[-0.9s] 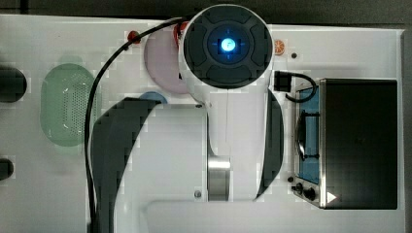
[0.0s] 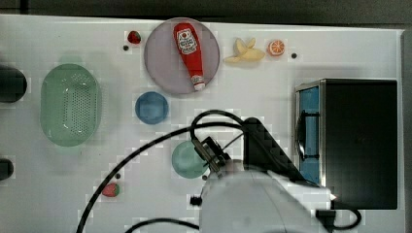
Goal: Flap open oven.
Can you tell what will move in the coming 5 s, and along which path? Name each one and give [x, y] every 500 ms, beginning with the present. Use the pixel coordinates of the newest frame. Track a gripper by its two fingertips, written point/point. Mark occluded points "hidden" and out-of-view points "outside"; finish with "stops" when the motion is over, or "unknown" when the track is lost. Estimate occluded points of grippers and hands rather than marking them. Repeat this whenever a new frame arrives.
blue oven door with black handle: [309, 135] [309, 135] [309, 135] [309, 135] [309, 135] [309, 135] [309, 135] [309, 135] [299, 135] [284, 134] [274, 133]
gripper: [239, 184]/[216, 153] [237, 173]/[229, 161] [266, 164]/[255, 154] [322, 159]/[309, 154] [335, 144]/[324, 142] [330, 143]/[319, 141] [322, 145]/[310, 144] [320, 143]/[308, 142] [301, 139]/[290, 139] [272, 132]/[263, 134] [252, 141]/[245, 141]

